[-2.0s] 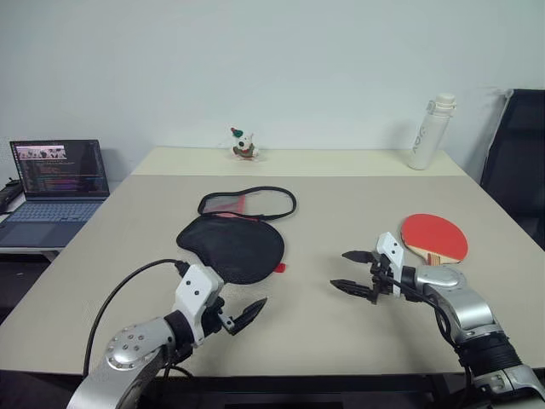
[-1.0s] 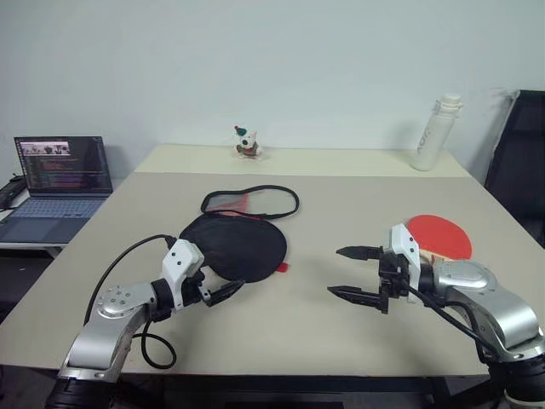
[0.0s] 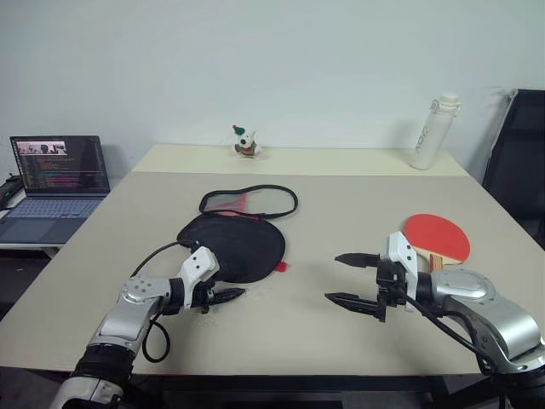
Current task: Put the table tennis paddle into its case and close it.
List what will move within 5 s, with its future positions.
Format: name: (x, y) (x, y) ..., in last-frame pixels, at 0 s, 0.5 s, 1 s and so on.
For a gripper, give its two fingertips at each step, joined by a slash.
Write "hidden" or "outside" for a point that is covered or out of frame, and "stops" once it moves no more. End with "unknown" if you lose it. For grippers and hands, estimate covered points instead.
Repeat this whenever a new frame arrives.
black and red paddle case: (239, 233) (244, 233) (283, 223) (276, 224) (275, 224) (275, 224) (273, 223) (271, 222) (269, 224) (266, 225) (305, 228)
left gripper: (226, 269)/(246, 291) (249, 269)/(260, 278) (332, 240)/(338, 249) (279, 247)/(291, 260) (220, 241)/(233, 254) (213, 240)/(228, 252) (215, 243)/(229, 255) (216, 245)/(231, 258) (216, 247)/(230, 260) (215, 249)/(230, 262) (237, 247)/(251, 263)
right gripper: (334, 258)/(324, 295) (336, 256)/(326, 291) (346, 244)/(333, 279) (346, 240)/(331, 268) (341, 242)/(322, 253) (330, 241)/(317, 247) (312, 238)/(303, 244) (294, 236)/(289, 241) (294, 240)/(291, 244) (297, 244)/(295, 247) (357, 222)/(355, 226)

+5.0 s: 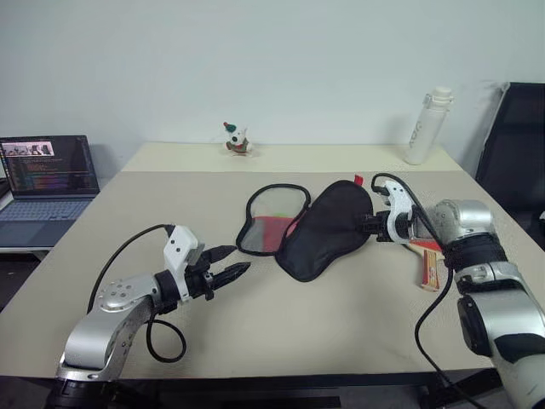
black and red paddle case: (305, 228) (307, 228) (307, 232) (310, 232) (310, 232) (307, 232) (309, 232) (318, 231) stops
left gripper: (237, 247)/(251, 263) (247, 234)/(259, 253) (244, 238)/(256, 256) (228, 244)/(240, 261) (230, 244)/(242, 261) (230, 245)/(241, 262) (229, 247)/(241, 264) (235, 249)/(246, 267) (237, 251)/(249, 269) (241, 249)/(252, 268) (246, 247)/(256, 266)
right gripper: (357, 222)/(355, 226) (358, 220)/(356, 223) (385, 208)/(376, 212) (362, 263)/(343, 275) (341, 262)/(322, 271) (316, 257)/(300, 264) (317, 260)/(315, 263) (352, 252)/(350, 255) (366, 246)/(363, 250) (378, 235)/(367, 244) (405, 220)/(386, 227)

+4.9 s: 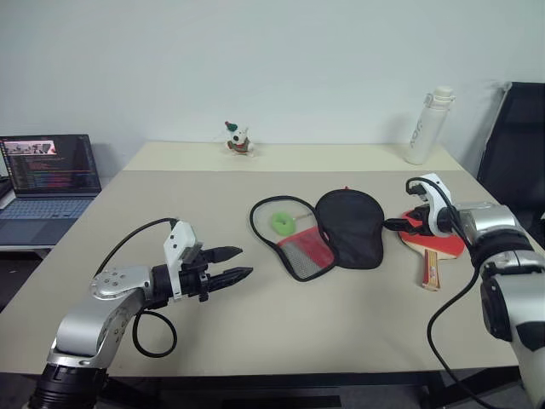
red table tennis paddle: (432, 240) (432, 240) (430, 240) (423, 234) (393, 187) (349, 197) (351, 211) (353, 214) stops
left gripper: (244, 251)/(254, 269) (258, 234)/(267, 255) (271, 227)/(279, 249) (261, 233)/(270, 254) (251, 236)/(261, 256) (251, 235)/(261, 255) (251, 237)/(261, 257) (249, 237)/(259, 256) (235, 233)/(246, 247) (234, 237)/(240, 243) (252, 244)/(255, 246)
right gripper: (400, 215)/(381, 223) (422, 241)/(405, 244) (424, 249)/(409, 251) (420, 250)/(411, 252) (396, 211)/(388, 213) (357, 221)/(349, 223) (359, 234)/(351, 236) (362, 232)/(351, 235) (368, 213)/(346, 224) (366, 212)/(341, 227) (369, 212)/(347, 229)

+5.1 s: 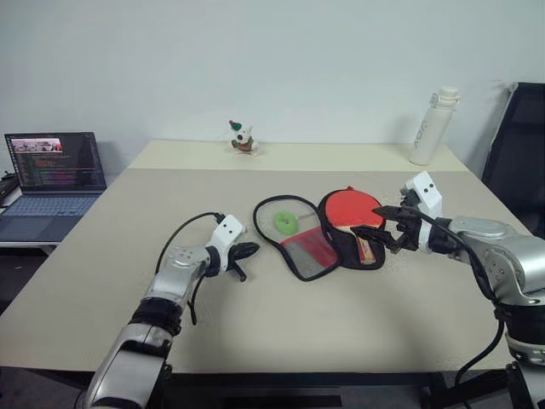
red table tennis paddle: (354, 216) (358, 216) (352, 216) (352, 216) (352, 216) (350, 216) (343, 216) (336, 215) (294, 251) (301, 268) (306, 281)
black and red paddle case: (322, 233) (330, 228) (353, 222) (352, 223) (352, 225) (350, 227) (343, 226) (336, 225) (295, 263) (302, 283) (307, 299)
green ring zipper pull: (286, 223) (288, 222) (285, 224) (286, 223) (287, 223) (285, 222) (280, 223) (275, 223) (246, 238) (250, 241) (254, 244)
left gripper: (257, 245)/(260, 247) (284, 224)/(286, 227) (354, 176)/(357, 178) (321, 185)/(324, 188) (287, 195)/(291, 197) (261, 203)/(263, 204) (254, 219)/(256, 222) (237, 244)/(239, 247) (228, 280)/(230, 284) (234, 289)/(236, 293) (237, 295)/(239, 298)
right gripper: (371, 210)/(350, 228) (393, 219)/(370, 236) (426, 220)/(398, 232) (406, 224)/(385, 233) (386, 228)/(372, 235) (363, 233)/(359, 237) (355, 234)/(353, 238) (345, 236)/(342, 239) (301, 273)/(299, 276) (315, 293)/(313, 297) (326, 307)/(322, 312)

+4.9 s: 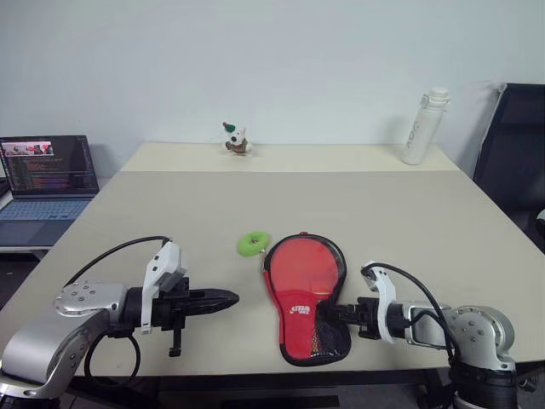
green ring zipper pull: (254, 244) (253, 244) (252, 245) (255, 245) (261, 244) (259, 245) (265, 241) (263, 240) (289, 231) (315, 222) (347, 226)
left gripper: (238, 295)/(239, 298) (234, 295)/(236, 298) (231, 295)/(233, 298) (225, 254)/(232, 262) (227, 228)/(250, 247) (242, 233)/(260, 251) (260, 248)/(265, 253) (259, 247)/(261, 250) (285, 235)/(287, 237) (311, 222)/(313, 225) (341, 224)/(344, 227)
right gripper: (324, 308)/(321, 313) (338, 302)/(328, 310) (352, 295)/(335, 307) (307, 258)/(288, 279) (307, 260)/(286, 281) (303, 264)/(282, 285) (304, 266)/(283, 286) (299, 266)/(282, 279) (300, 271)/(282, 285) (300, 276)/(282, 291) (302, 280)/(283, 296)

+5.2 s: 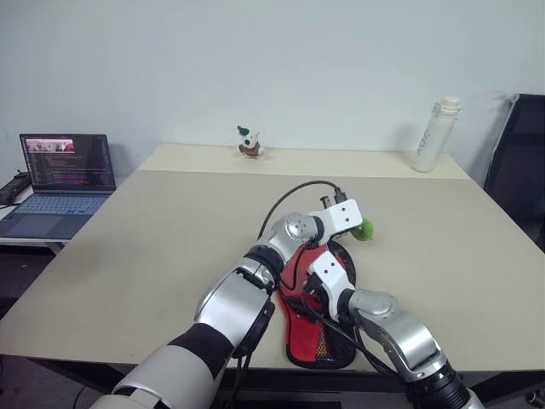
red table tennis paddle: (314, 285) (308, 285) (312, 285) (312, 285) (312, 285) (312, 285) (313, 285) (320, 286) (326, 287) (328, 288) (331, 290)
black and red paddle case: (316, 302) (310, 302) (313, 302) (313, 302) (313, 302) (312, 302) (315, 303) (321, 304) (327, 305) (329, 307) (332, 308)
green ring zipper pull: (361, 229) (351, 242) (358, 243) (358, 242) (358, 242) (353, 243) (360, 246) (395, 264) (412, 314) (396, 346) (381, 377)
left gripper: (354, 226)/(357, 229) (350, 227)/(359, 239) (318, 219)/(331, 235) (313, 245)/(325, 263) (309, 262)/(320, 280) (306, 264)/(317, 283) (310, 266)/(321, 285) (317, 264)/(326, 284) (330, 262)/(338, 283) stops
right gripper: (302, 281)/(284, 298) (297, 283)/(278, 299) (328, 259)/(306, 273) (374, 222)/(347, 233) (373, 222)/(353, 230) (361, 233)/(349, 244) (361, 243)/(358, 250) (395, 259)/(392, 263) (413, 309)/(409, 314) (402, 339)/(397, 345) (391, 368)/(386, 376)

